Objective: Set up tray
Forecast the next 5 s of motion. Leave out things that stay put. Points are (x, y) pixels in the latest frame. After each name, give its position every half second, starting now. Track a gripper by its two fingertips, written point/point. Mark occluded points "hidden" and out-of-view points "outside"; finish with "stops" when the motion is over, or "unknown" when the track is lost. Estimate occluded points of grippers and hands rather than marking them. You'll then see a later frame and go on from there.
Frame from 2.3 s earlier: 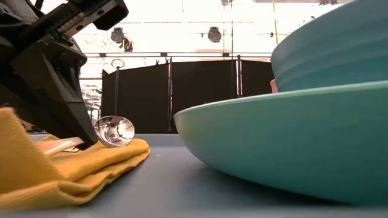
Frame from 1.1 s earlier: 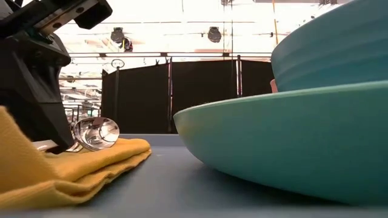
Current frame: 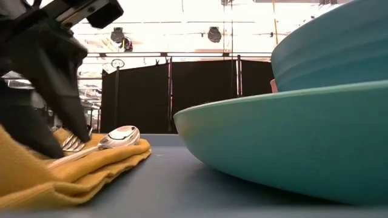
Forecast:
spoon with orange handle: (91, 148) (91, 148) (90, 146) (85, 142) (72, 141) (65, 140) (61, 139) (59, 141) (59, 147) stops
metal fork: (53, 146) (53, 146) (52, 146) (50, 146) (46, 146) (44, 146) (42, 146) (41, 146) stops
yellow cloth napkin: (64, 166) (64, 166) (64, 166) (63, 166) (61, 166) (60, 166) (59, 165) (58, 164) stops
teal plate: (291, 140) (291, 140) (291, 140) (289, 140) (285, 139) (282, 138) (280, 137) (277, 136) (274, 135) stops
blue ribbed bowl: (336, 64) (336, 64) (336, 64) (335, 63) (332, 61) (330, 60) (328, 59) (326, 58) (323, 56) stops
blue-grey tray: (194, 174) (194, 174) (194, 174) (193, 174) (190, 174) (188, 174) (187, 173) (185, 173) (183, 173) stops
robot's left gripper: (66, 155)/(88, 139) (88, 152)/(108, 137) (102, 142)/(104, 140) (85, 135)/(86, 135) (74, 137)/(74, 137) (80, 134)/(80, 134) (69, 131)/(69, 131) (50, 142)/(52, 140) (37, 152)/(54, 140) (120, 61)/(134, 43) (175, 99)/(184, 93)

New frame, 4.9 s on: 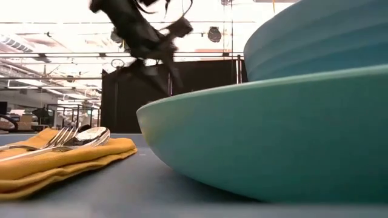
robot's left gripper: (168, 96)/(178, 89) (178, 104)/(186, 99) (172, 110)/(179, 109) (189, 121)/(193, 121) (187, 122)/(199, 120) (177, 134)/(188, 133) (181, 143)/(192, 141) (173, 143)/(179, 143) (180, 124)/(180, 124) (185, 97)/(186, 97) (188, 135)/(201, 133)

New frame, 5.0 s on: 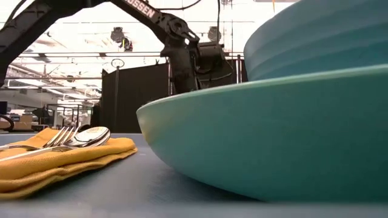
knife with cream handle: hidden hidden hidden (192, 90) (162, 41) (96, 39) (57, 75) (54, 113) (52, 151) (49, 132) (47, 122)
robot's left gripper: (188, 135)/(201, 133) (191, 147)/(205, 146) (189, 147)/(193, 147) (191, 109)/(195, 108) (178, 31)/(184, 26) (131, 46)/(146, 35) (35, 94)/(56, 81) (19, 102)/(42, 90) outside outside (7, 130)/(27, 120)

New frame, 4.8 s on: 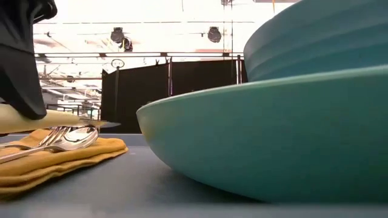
knife with cream handle: (47, 120) (51, 117) (50, 134) (48, 152) (47, 152) (47, 151) stops
robot's left gripper: (5, 128)/(25, 119) (36, 125)/(54, 117) (36, 165)/(54, 155) (20, 164)/(38, 154) (16, 166)/(35, 157) outside/(65, 140) outside/(47, 146) outside/(54, 103) (75, 34)/(99, 10) outside (75, 55)/(80, 45)

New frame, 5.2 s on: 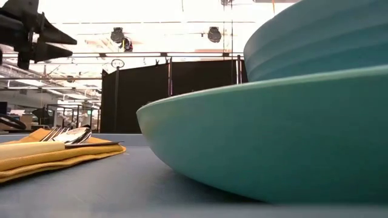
robot's left gripper: (74, 53)/(78, 43) (68, 44)/(63, 27) (80, 25)/(61, 6) (107, 79)/(102, 68) (107, 87)/(105, 78) (103, 73)/(99, 63) stops

